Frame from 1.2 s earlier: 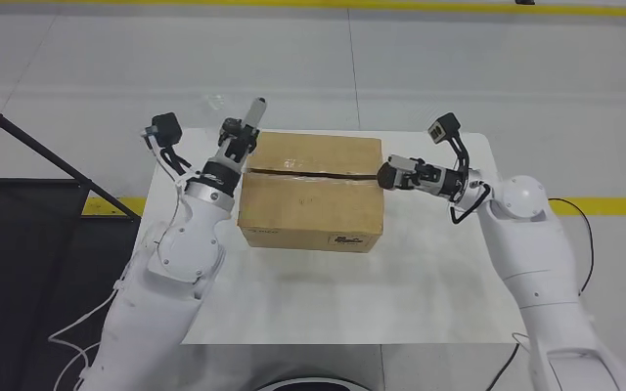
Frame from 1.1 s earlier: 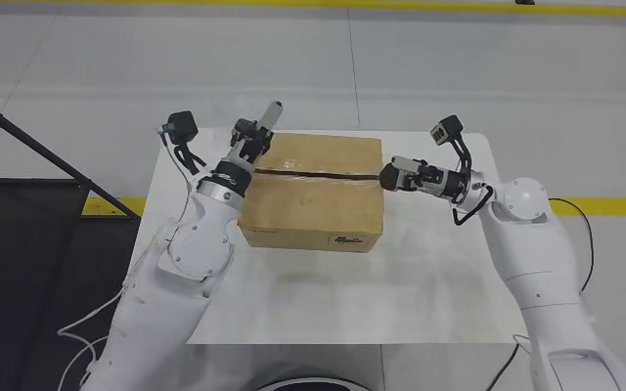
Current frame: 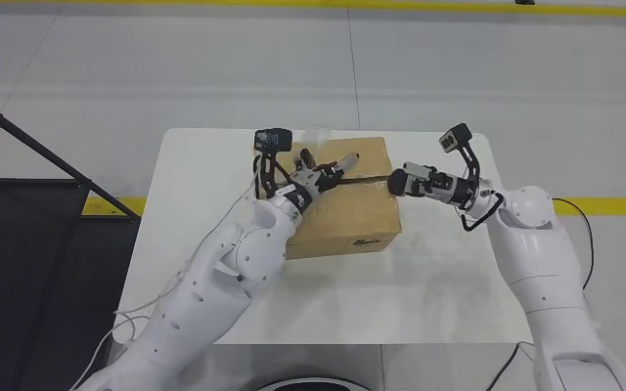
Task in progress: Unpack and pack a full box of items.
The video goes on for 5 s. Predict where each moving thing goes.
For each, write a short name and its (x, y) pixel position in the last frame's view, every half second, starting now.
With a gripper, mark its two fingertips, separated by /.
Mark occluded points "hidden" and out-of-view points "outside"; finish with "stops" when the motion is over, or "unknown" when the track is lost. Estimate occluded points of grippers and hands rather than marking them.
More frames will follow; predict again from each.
clear tape strip: (319, 152) (330, 177) (329, 188) stops
robot's left gripper: (306, 156)/(358, 155) (312, 159)/(370, 168) (308, 145)/(360, 140) (305, 189)/(332, 178) (332, 188)/(365, 173) (346, 183)/(382, 167) (365, 170)/(402, 148) (387, 161)/(428, 136) (399, 126)/(440, 97) (273, 124)/(284, 98) (274, 174)/(278, 157)
robot's right gripper: (405, 165)/(389, 180) (413, 166)/(393, 180) (426, 172)/(401, 177) (430, 177)/(405, 180) (439, 176)/(412, 182) (443, 175)/(415, 181) (456, 175)/(425, 182) (477, 179)/(442, 188) (482, 172)/(446, 182) (481, 147)/(436, 168) (454, 136)/(404, 164)

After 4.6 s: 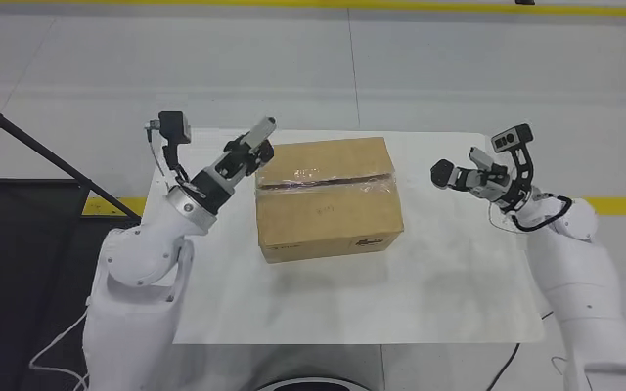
robot's left gripper: (262, 141)/(270, 120) (284, 176)/(289, 157) (307, 180)/(314, 156) (299, 180)/(302, 149) (283, 177)/(278, 145) (261, 188)/(252, 160) (262, 190)/(252, 163) (274, 182)/(267, 153) (275, 182)/(270, 152) (276, 180)/(271, 149) (278, 177)/(272, 147)
robot's right gripper: (474, 149)/(431, 169) (440, 137)/(396, 168) (382, 150)/(371, 177) (374, 147)/(369, 179) (341, 153)/(343, 184) (307, 156)/(316, 187) (298, 157)/(304, 191) (330, 150)/(328, 183) (397, 141)/(379, 177) (421, 143)/(399, 180) (415, 149)/(395, 186)

